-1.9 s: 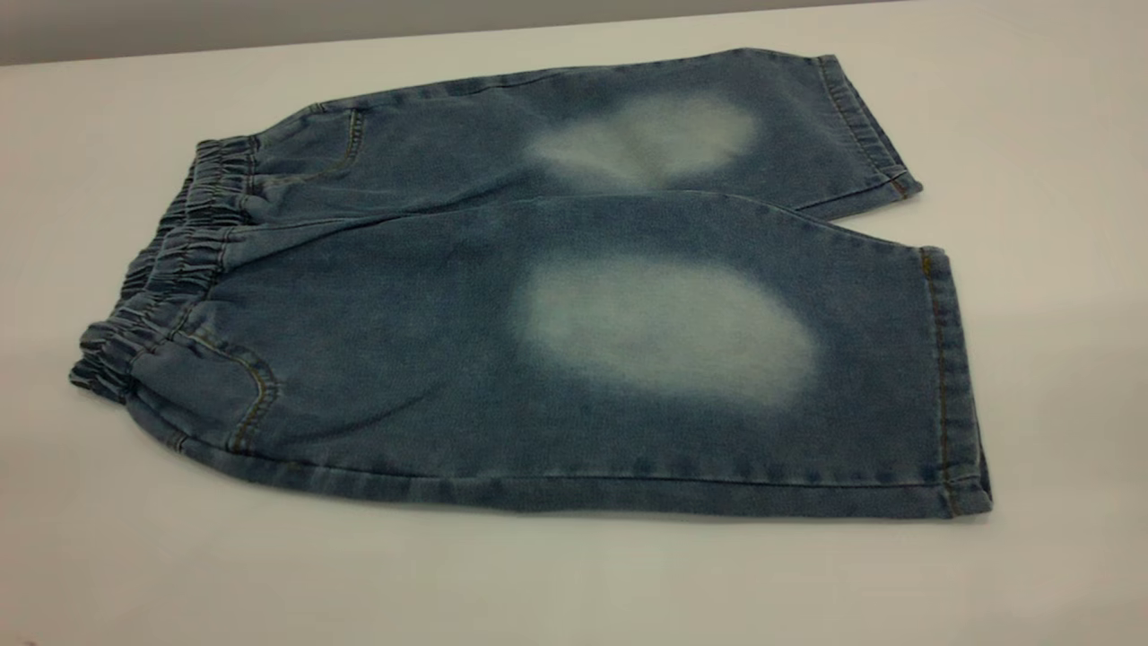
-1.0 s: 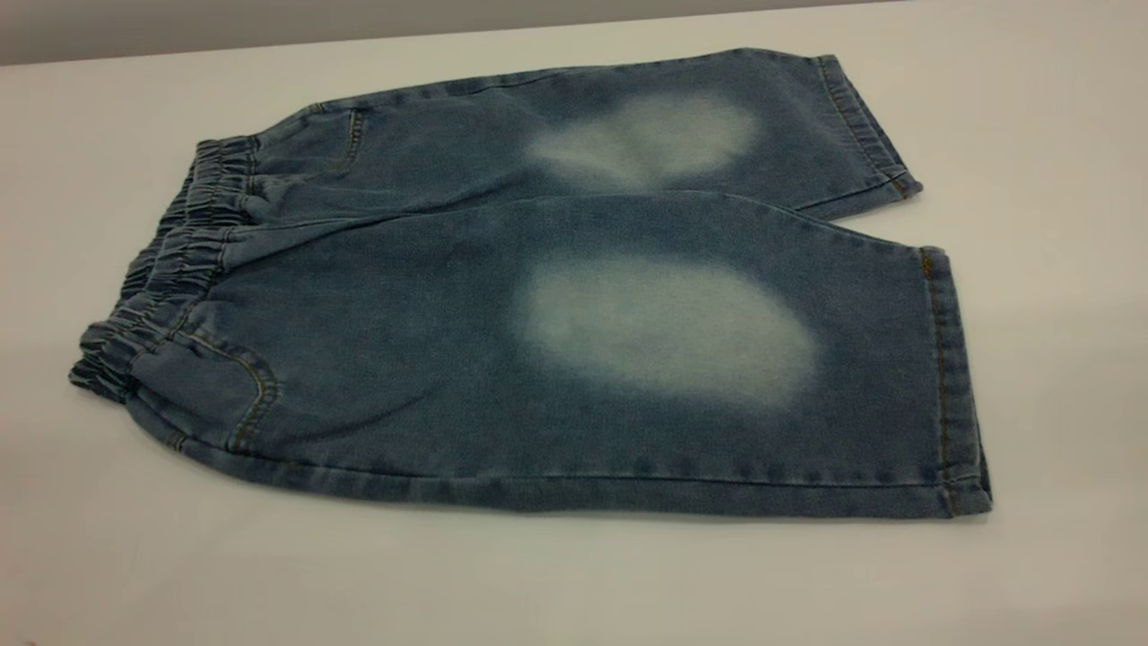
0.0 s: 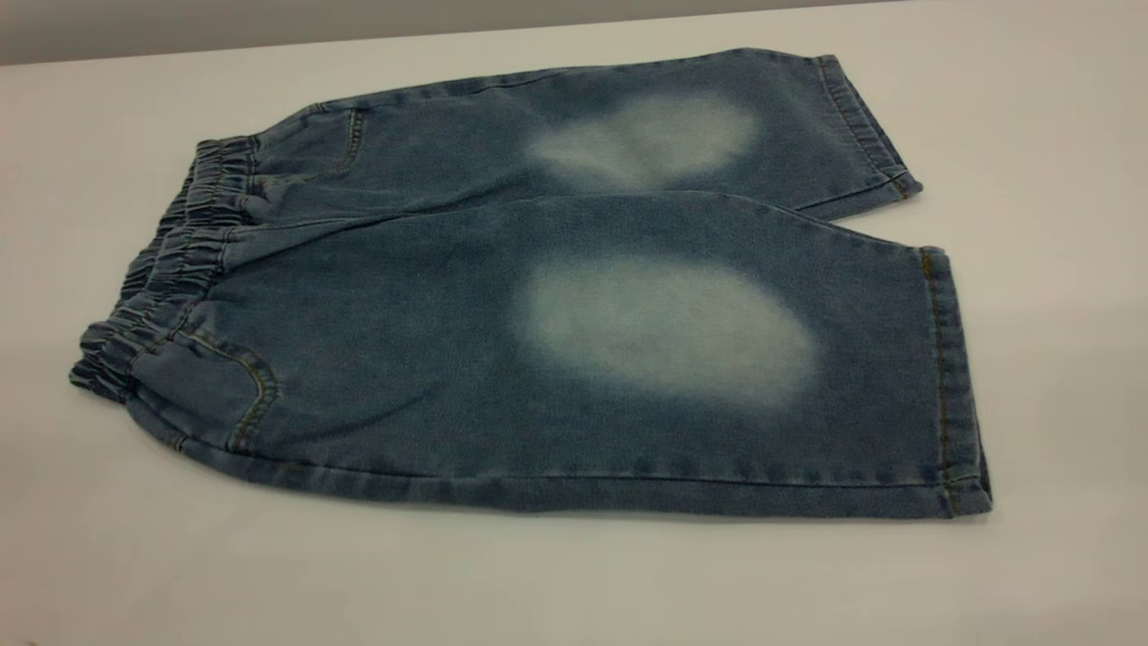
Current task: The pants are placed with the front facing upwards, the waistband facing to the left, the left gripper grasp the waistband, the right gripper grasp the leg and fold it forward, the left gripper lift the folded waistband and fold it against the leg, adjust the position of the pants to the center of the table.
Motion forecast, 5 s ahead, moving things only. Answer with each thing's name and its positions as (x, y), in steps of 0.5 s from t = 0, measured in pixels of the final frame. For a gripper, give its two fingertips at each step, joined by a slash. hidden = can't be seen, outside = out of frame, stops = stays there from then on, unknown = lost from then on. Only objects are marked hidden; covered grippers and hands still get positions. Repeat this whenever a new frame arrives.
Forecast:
right gripper: outside outside outside (997, 217)/(1087, 270) (965, 329)/(1051, 385) (957, 417)/(1033, 472) (924, 415)/(993, 479) (887, 402)/(950, 474) (875, 375)/(917, 443) (874, 373)/(899, 424) (871, 366)/(904, 434)

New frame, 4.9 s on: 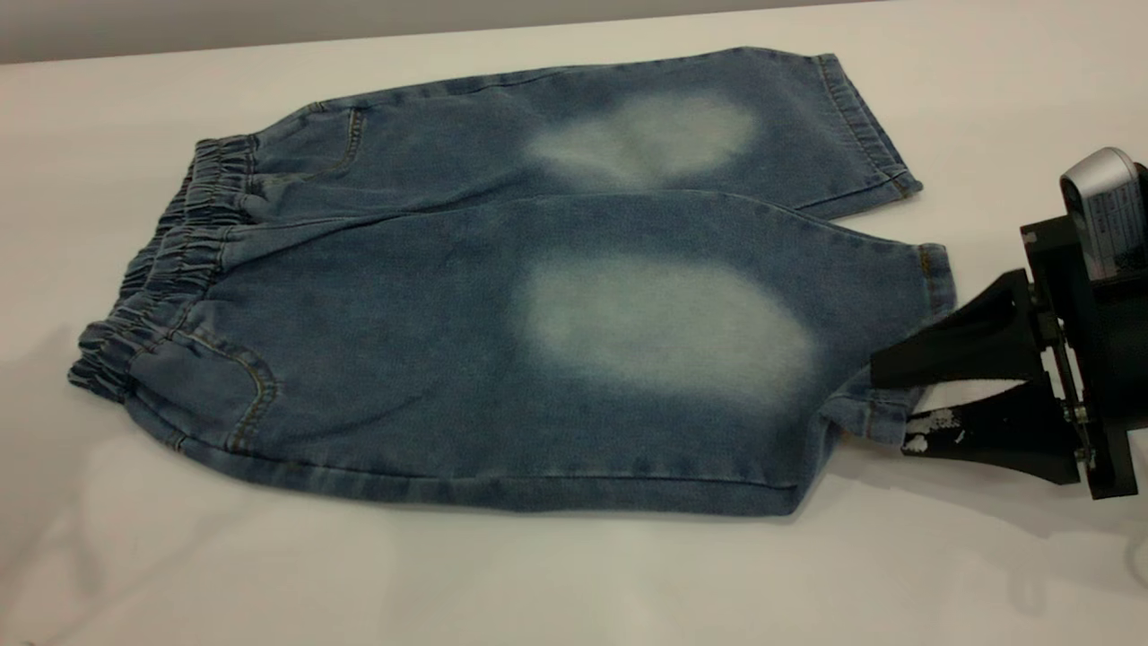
blue denim pants: (549, 287) (549, 287) (549, 287) (549, 288) (549, 289) (549, 289) (549, 289) (544, 288) (540, 287) (538, 267) (537, 228)
left gripper: outside outside outside outside (31, 188)/(0, 194) (112, 313)/(7, 340) (156, 343)/(86, 366) (145, 338)/(100, 356) (134, 332)/(113, 345) (130, 264)/(120, 275) (142, 146)/(132, 156)
right gripper: (872, 371)/(904, 436) (867, 351)/(902, 426) (839, 389)/(890, 443) (844, 408)/(877, 444) (848, 427)/(865, 445) (850, 434)/(866, 452) (848, 438)/(866, 454) (846, 424)/(863, 442) (844, 411)/(860, 430) (837, 329)/(852, 347) (828, 205)/(842, 218)

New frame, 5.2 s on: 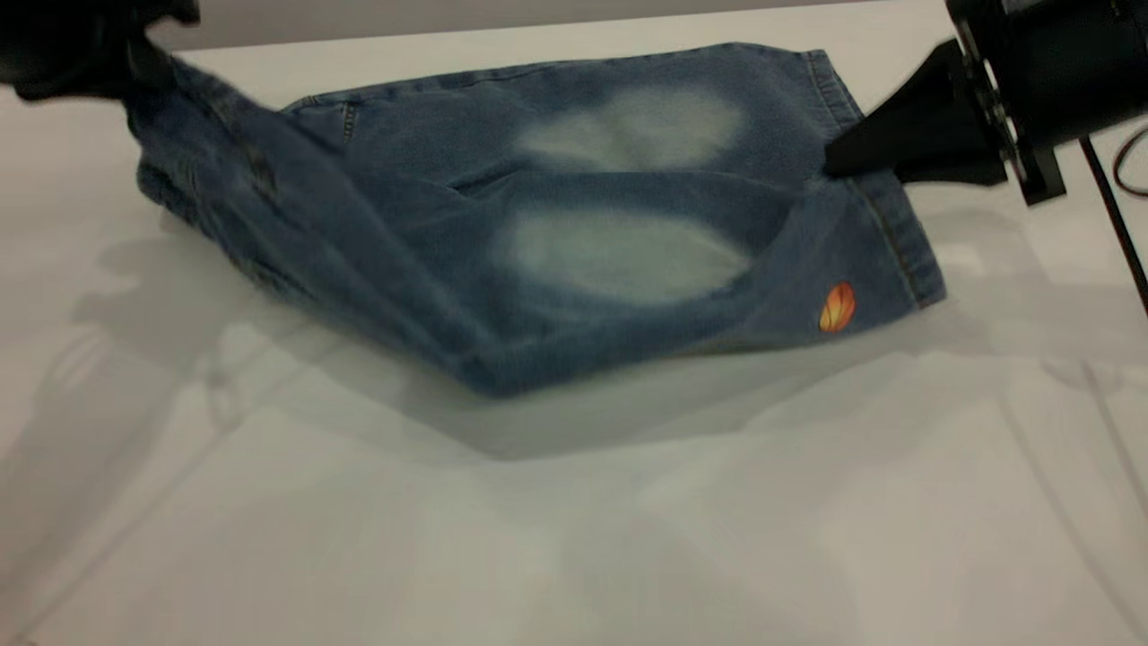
blue denim pants: (535, 201) (529, 146) (535, 111) (542, 100) (547, 93) (549, 90) (550, 94) stops
left gripper: (169, 81)/(158, 90) outside outside outside outside outside outside outside (344, 27)/(283, 50) outside (163, 52)/(71, 67)
right gripper: (825, 160)/(838, 172) (825, 22)/(838, 33) outside outside outside outside outside outside (829, 0)/(838, 30) (800, 1)/(821, 19) (730, 8)/(781, 56)

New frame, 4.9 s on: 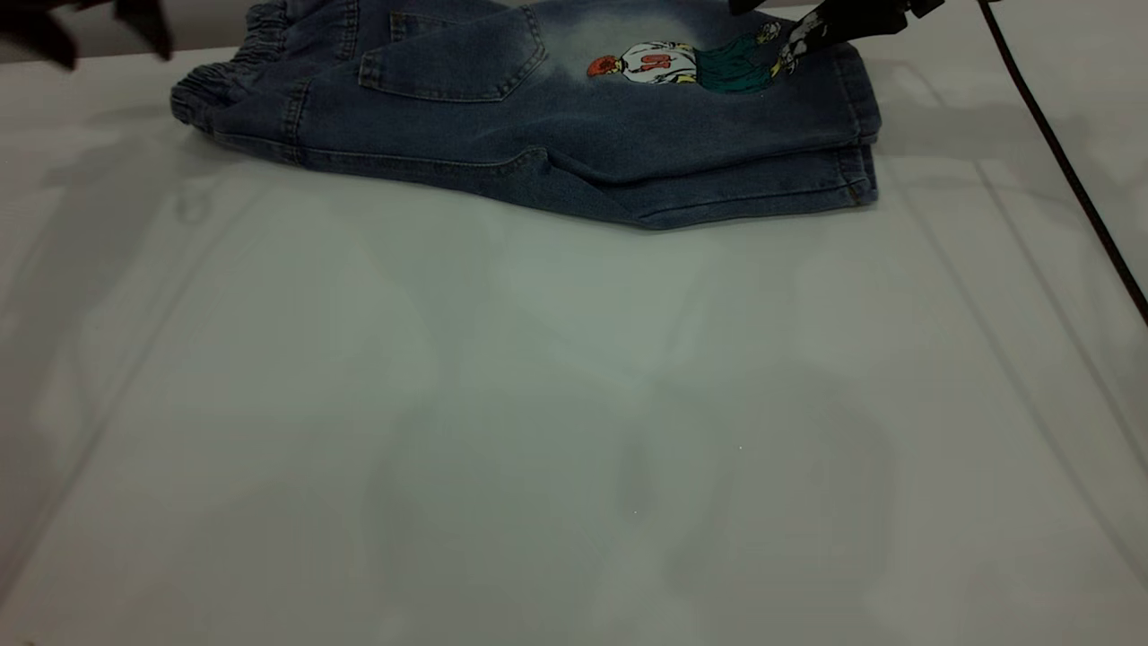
blue denim pants: (549, 102) (549, 102) (549, 102) (549, 102) (563, 104) (586, 106) (595, 108) (594, 110) (605, 113) (631, 115) (656, 117)
left gripper: (169, 56)/(74, 66) (136, 32)/(58, 68) (180, 57)/(118, 105) (237, 73)/(185, 123) (261, 52)/(220, 92) (276, 21)/(250, 46) (283, 5)/(266, 22) outside outside outside outside
right gripper: (732, 7)/(782, 56) (718, 11)/(774, 58) (714, 13)/(771, 59) (714, 13)/(771, 59) (682, 9)/(738, 51) (632, 4)/(687, 37) (587, 2)/(644, 30) (531, 48)/(592, 75) (521, 122)/(584, 135) (536, 142)/(600, 146) (582, 61)/(654, 58)

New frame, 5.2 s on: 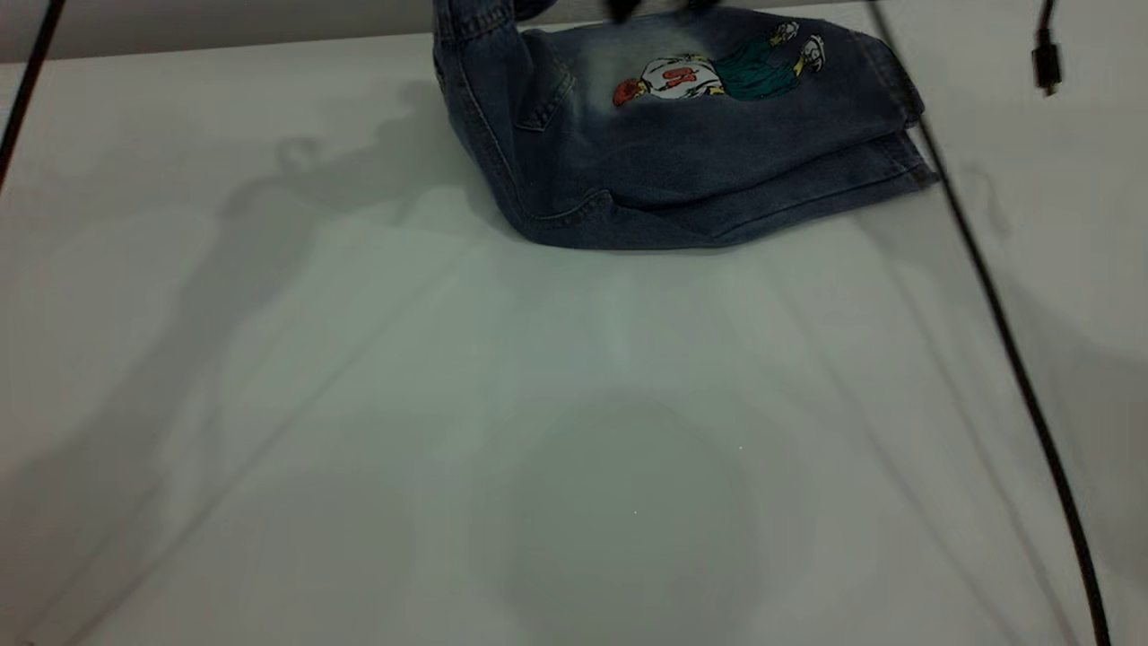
blue denim pants: (660, 118) (667, 118) (691, 118) (712, 116) (718, 119) (728, 119) (751, 115) (757, 114) stops
right gripper: (619, 18)/(696, 9) (771, 37)/(844, 23) (786, 104)/(857, 99) (785, 123)/(855, 116) (824, 100)/(897, 94) (963, 5)/(1039, 7) outside outside outside outside outside

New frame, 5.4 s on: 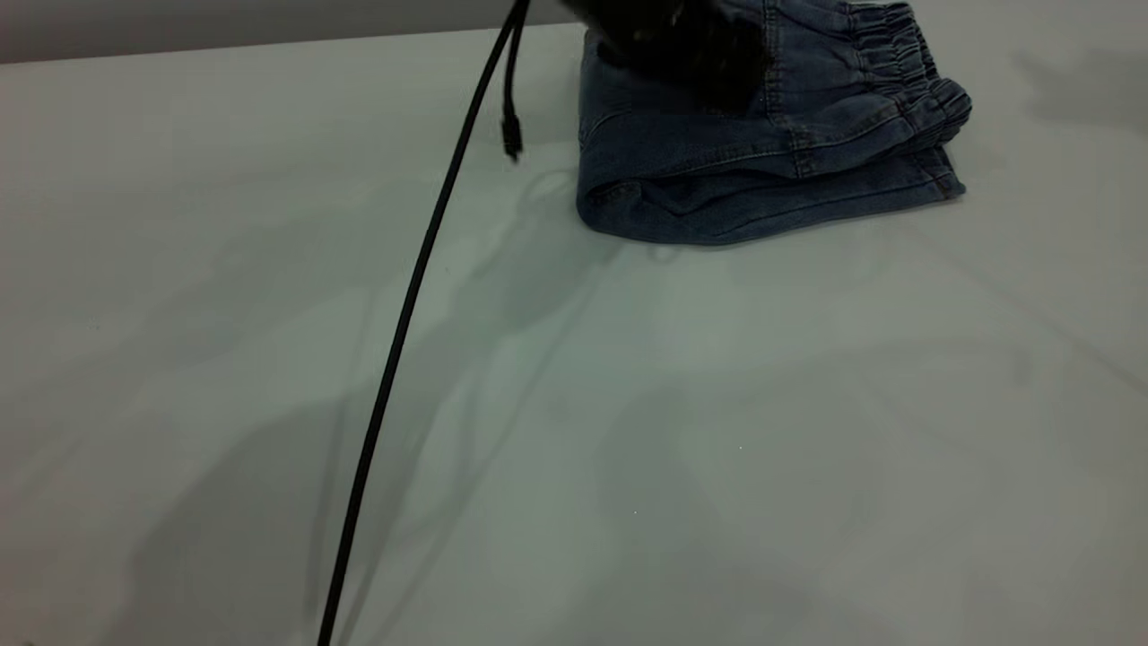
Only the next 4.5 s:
blue denim pants: (762, 115) (759, 118) (732, 152) (658, 203) (640, 215) (640, 215) (640, 219) (638, 227) (640, 235) (646, 227)
left gripper: (761, 72)/(739, 111) (749, 96)/(730, 137) (712, 134)/(699, 175) (582, 183)/(625, 225) (602, 148)/(636, 188) (633, 134)/(654, 176) (614, 174)/(651, 217) (606, 178)/(664, 213) (604, 185)/(681, 212) outside

